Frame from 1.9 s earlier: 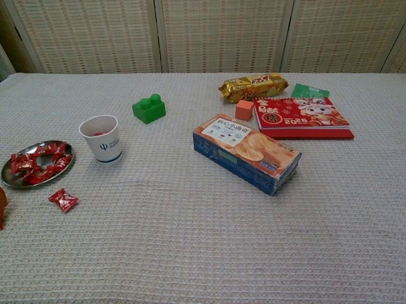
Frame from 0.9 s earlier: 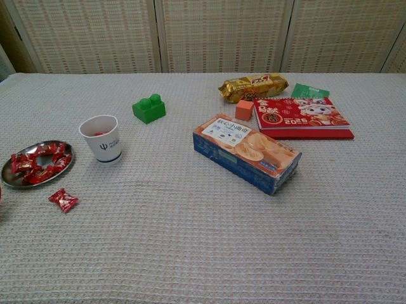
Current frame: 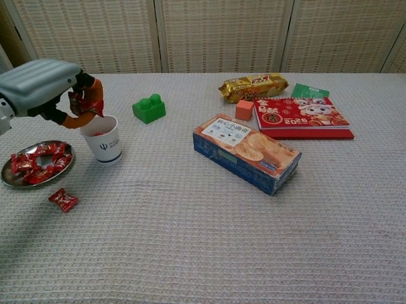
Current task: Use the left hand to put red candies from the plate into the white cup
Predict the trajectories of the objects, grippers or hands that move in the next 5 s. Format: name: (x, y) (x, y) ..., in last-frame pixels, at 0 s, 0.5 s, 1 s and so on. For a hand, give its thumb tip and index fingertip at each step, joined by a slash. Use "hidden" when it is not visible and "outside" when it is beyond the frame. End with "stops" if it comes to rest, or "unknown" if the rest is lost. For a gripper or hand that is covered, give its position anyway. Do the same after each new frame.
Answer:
red wrapped candy: (94, 106) (109, 119) (132, 156) (135, 161) (135, 161) (135, 162) (134, 163) (135, 170) (130, 165) (98, 106) (100, 129)
red wrapped candy: (77, 104) (95, 123) (96, 131) (96, 132) hidden hidden (91, 130) (92, 132) hidden (94, 133) (94, 133)
robot hand with orange fingertips: (95, 113)/(97, 101) (103, 123)/(109, 114) (105, 121)/(116, 111) (118, 145)/(141, 121) (128, 163)/(151, 139) (131, 171)/(150, 152) (128, 172)/(140, 159) (131, 175)/(138, 167) (126, 168)/(131, 163) (93, 111)/(98, 103) (90, 130)/(103, 117)

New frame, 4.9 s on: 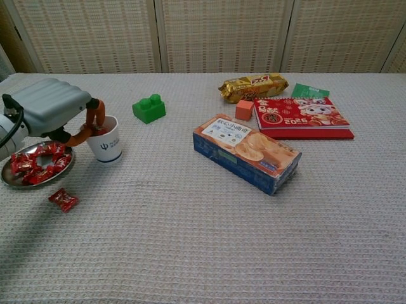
red wrapped candy: (98, 129) (107, 127) stops
red wrapped candy: (63, 200) (63, 200) (63, 200) (63, 200) (61, 201) (58, 202) (47, 201) (43, 167) (90, 127) (96, 126) (95, 128)
robot hand with orange fingertips: (91, 130)/(100, 125) (86, 129)/(113, 85) (60, 196)/(93, 158) (54, 221)/(83, 191) (57, 215)/(79, 193) (55, 213)/(71, 197) (51, 208)/(60, 197) (48, 173)/(56, 161) (92, 130)/(100, 120) (84, 123)/(104, 95) (38, 159)/(63, 125)

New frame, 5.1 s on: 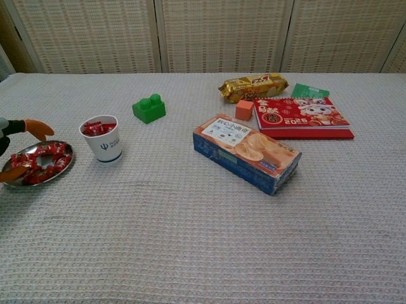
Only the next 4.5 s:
red wrapped candy: (41, 175) (43, 175) (40, 175) (38, 175) (37, 170) (43, 134) (80, 112) (92, 118) (95, 123) (95, 123)
robot hand with orange fingertips: (27, 168)/(53, 134) (41, 175)/(57, 155) (38, 176)/(49, 164) (36, 176)/(43, 167) (37, 173)/(43, 165) (45, 137)/(49, 127) (81, 115)/(86, 106) (93, 117)/(102, 102) (76, 116)/(96, 72) (0, 131)/(6, 78)

